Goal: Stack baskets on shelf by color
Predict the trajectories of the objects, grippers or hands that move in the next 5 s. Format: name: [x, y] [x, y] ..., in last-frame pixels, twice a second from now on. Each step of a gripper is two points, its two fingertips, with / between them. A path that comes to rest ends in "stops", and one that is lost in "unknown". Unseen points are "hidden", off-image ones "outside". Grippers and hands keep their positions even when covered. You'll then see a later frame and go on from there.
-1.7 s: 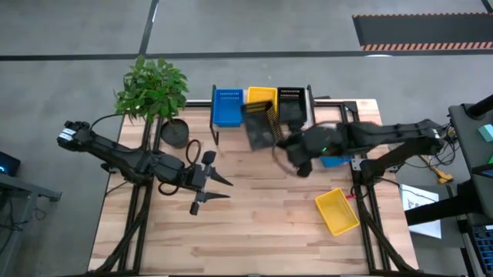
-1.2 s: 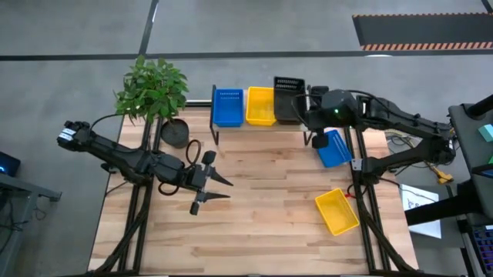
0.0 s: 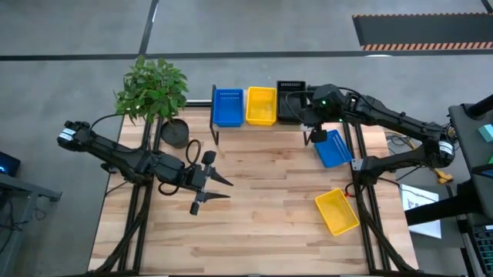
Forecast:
blue plastic basket: [333, 148] [333, 148] [333, 148] [333, 148] [333, 148] [333, 148] [333, 148] [333, 148] [332, 148] [331, 148] [315, 156]
robot's right gripper: [299, 115]/[299, 115] [301, 118]/[300, 116] [302, 120]/[302, 115] [304, 117]/[304, 112] [303, 118]/[303, 118] [301, 128]/[301, 128] [303, 170]/[303, 170] [315, 163]/[316, 163] [320, 162]/[325, 158] [321, 165]/[326, 162] [319, 173]/[319, 172]

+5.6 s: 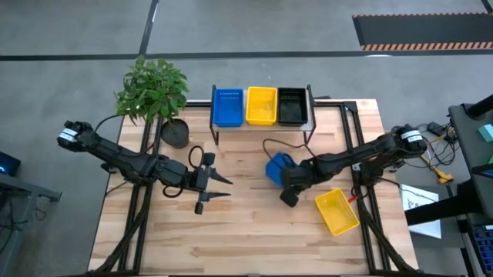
blue plastic basket: [283, 170] [262, 195] [255, 200] [255, 200] [257, 200] [257, 200] [257, 200] [257, 200] [257, 200] [254, 195] [252, 190]
robot's left gripper: [232, 184]/[230, 193] [233, 191]/[231, 199] [237, 206]/[234, 214] [236, 210]/[232, 217] [237, 219]/[233, 227] [231, 221]/[228, 229] [234, 218]/[230, 226] [242, 209]/[239, 216] [243, 208]/[240, 214] [246, 213]/[244, 216] [245, 211]/[245, 211]
robot's right gripper: [288, 188]/[288, 188] [279, 205]/[279, 205] [273, 204]/[272, 204] [276, 205]/[272, 199] [281, 204]/[278, 197] stops

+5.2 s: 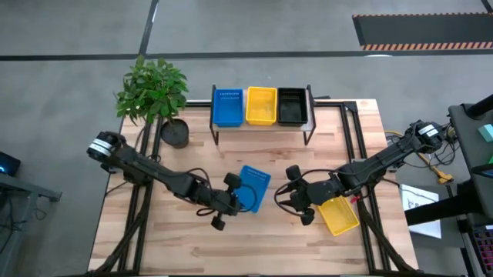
blue plastic basket: [251, 189] [245, 165] [233, 127] [229, 106] [229, 105] [229, 105] [229, 104] [228, 104] [228, 107] stops
robot's left gripper: [243, 207]/[243, 207] [239, 187]/[239, 187] [233, 143]/[233, 143] [231, 122]/[231, 122] [229, 118]/[229, 118] [231, 118]/[231, 118] [232, 118]/[232, 118] [229, 117]/[229, 117] [229, 116]/[229, 118] [229, 116]/[229, 121] [231, 139]/[230, 143]

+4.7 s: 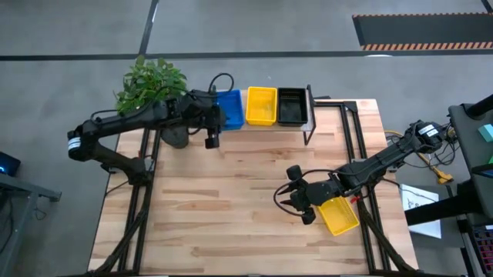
yellow plastic basket: [337, 212] [337, 212] [337, 212] [337, 212] [337, 212] [337, 212] [337, 212] [334, 212] [328, 212] [300, 207] [271, 180]
robot's left gripper: [230, 120]/[230, 124] [226, 139]/[226, 144] [219, 124]/[219, 128] [224, 133]/[224, 137] [236, 167]/[235, 171] [240, 173]/[239, 178] [241, 173]/[240, 178] [241, 173]/[240, 178] [238, 176]/[237, 181] [231, 171]/[230, 176] [224, 167]/[224, 172]
robot's right gripper: [280, 202]/[278, 196] [280, 202]/[278, 196] [280, 202]/[278, 196] [279, 202]/[278, 196] [290, 219]/[289, 213] [331, 238]/[329, 232] [348, 237]/[346, 231] [340, 233]/[338, 227] [331, 232]/[331, 232] [302, 231]/[302, 231] [272, 210]/[272, 210]

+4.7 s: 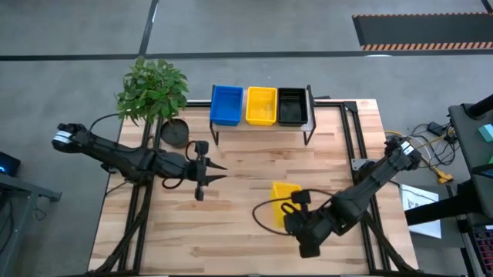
yellow plastic basket: [287, 205] [260, 163] [250, 122] [260, 96] [263, 96] [264, 96] [263, 98] [262, 99] [261, 102] [262, 104] [262, 106]
robot's left gripper: [227, 170]/[227, 175] [222, 163]/[222, 168] [218, 162]/[218, 167] [213, 160]/[213, 165] stops
robot's right gripper: [289, 228]/[289, 228] [257, 195]/[257, 194] [244, 139]/[244, 138] [255, 116]/[255, 116] [256, 118]/[256, 118] [258, 116]/[258, 116] [258, 116]/[258, 116] [257, 119]/[258, 114] [254, 114]/[254, 110] [246, 100]/[246, 100] [242, 101]/[242, 101]

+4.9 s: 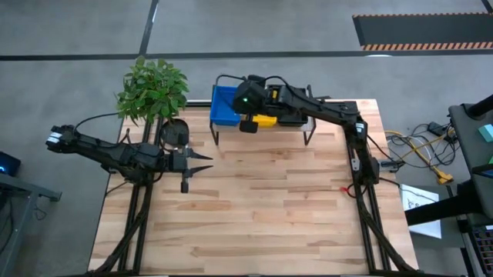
robot's left gripper: [213, 160]/[213, 165] [213, 160]/[213, 165] [212, 166]/[211, 171] [205, 184]/[203, 189] [196, 181]/[194, 186] [189, 179]/[187, 183] [190, 173]/[189, 178] [190, 172]/[189, 177] [193, 176]/[192, 180] stops
robot's right gripper: [242, 103]/[242, 103] [254, 126]/[254, 126] [257, 168]/[257, 168] [259, 183]/[259, 183] [281, 166]/[281, 166] [301, 158]/[301, 158] [315, 149]/[315, 149] stops

